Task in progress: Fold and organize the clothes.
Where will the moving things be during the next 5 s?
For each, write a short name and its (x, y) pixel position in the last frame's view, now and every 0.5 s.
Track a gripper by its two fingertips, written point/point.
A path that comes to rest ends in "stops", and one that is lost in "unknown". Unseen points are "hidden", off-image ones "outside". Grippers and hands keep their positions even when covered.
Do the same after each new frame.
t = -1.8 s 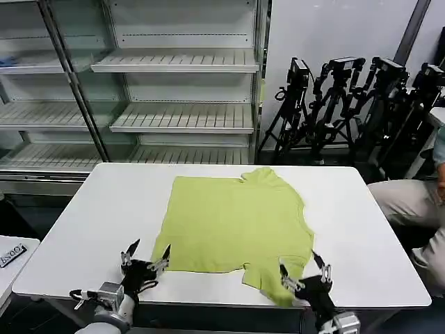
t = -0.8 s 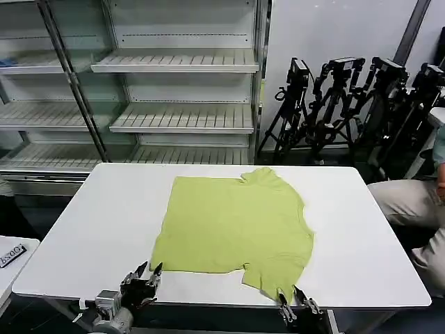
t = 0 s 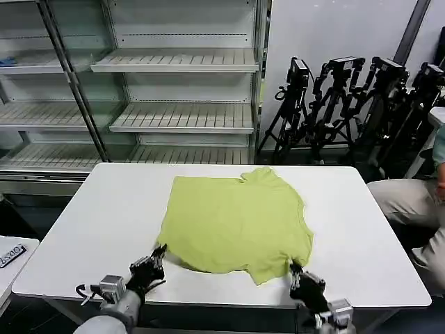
lime green T-shirt: (238, 225) (238, 212) (238, 207) (237, 205) (237, 205) (236, 206) (235, 213) (230, 235) (227, 243) stops
robot's left gripper: (164, 238)/(164, 238) (170, 211)/(170, 211) (172, 203)/(172, 203) (157, 206)/(178, 205) (159, 216)/(176, 216) (171, 222)/(171, 222) (166, 231)/(166, 231) (136, 252)/(161, 255) (131, 249)/(159, 255) (145, 214)/(169, 220) (152, 198)/(173, 201)
robot's right gripper: (285, 242)/(285, 242) (281, 213)/(281, 213) (277, 206)/(277, 206) (271, 206)/(293, 201) (290, 221)/(300, 219) (295, 232)/(295, 232) (298, 244)/(298, 244) (288, 268)/(315, 261) (293, 256)/(320, 249) (277, 208)/(301, 204) (262, 188)/(283, 186)

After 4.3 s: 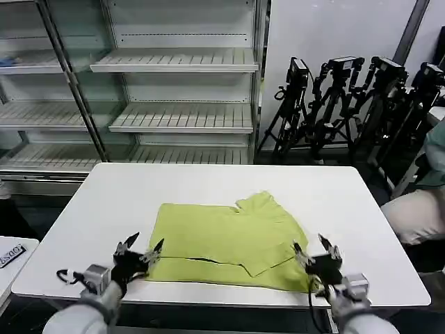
lime green T-shirt: (226, 245) (226, 245) (226, 245) (226, 245) (226, 245) (226, 246) (226, 249) (226, 255) (226, 258) stops
robot's left gripper: (140, 227)/(166, 233) (151, 203)/(173, 207) (151, 194)/(172, 196) (161, 197)/(165, 198) (167, 201)/(167, 201) (165, 200)/(165, 200) (153, 211)/(153, 211) (153, 226)/(154, 226) (152, 233)/(153, 233) (140, 233)/(163, 238) (140, 233)/(165, 236)
robot's right gripper: (285, 225)/(311, 221) (268, 192)/(289, 189) (257, 188)/(277, 187) (252, 190)/(271, 189) (260, 192)/(260, 192) (263, 190)/(263, 190) (274, 197)/(274, 197) (285, 217)/(285, 217) (288, 228)/(288, 228) (273, 238)/(297, 234) (279, 237)/(304, 232)

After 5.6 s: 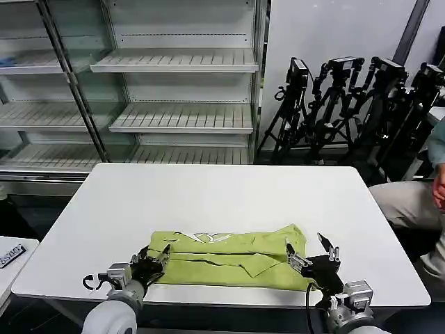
lime green T-shirt: (226, 259) (230, 259) (201, 255) (176, 251) (197, 252) (202, 253) (202, 254) (194, 254) (153, 248) (112, 243) (93, 238)
robot's left gripper: (160, 244)/(160, 244) (168, 245)/(169, 245) (112, 232)/(113, 232) (126, 217)/(127, 217) (196, 225)/(197, 225) (209, 218)/(234, 225) (180, 216)/(205, 222) (169, 237)/(169, 237) (173, 241)/(173, 242) (127, 233)/(127, 233) (60, 200)/(61, 200)
robot's right gripper: (285, 237)/(313, 232) (286, 237)/(314, 232) (283, 238)/(310, 234) (285, 241)/(313, 236) (294, 240)/(322, 236) (295, 240)/(323, 237) (288, 239)/(315, 236) (288, 240)/(316, 236) (288, 240)/(316, 236) (284, 238)/(311, 234) (280, 235)/(306, 231)

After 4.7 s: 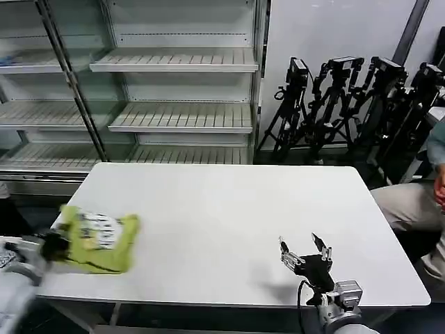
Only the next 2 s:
lime green T-shirt: (95, 241) (92, 237) (170, 245) (199, 243) (221, 241)
robot's left gripper: (72, 220)/(73, 220) (99, 218)/(99, 218) (198, 228)/(199, 228) (218, 213)/(243, 213) (210, 192)/(235, 191)
robot's right gripper: (280, 235)/(307, 231) (284, 234)/(311, 230) (294, 221)/(322, 217) (304, 203)/(332, 199) (299, 194)/(326, 190)

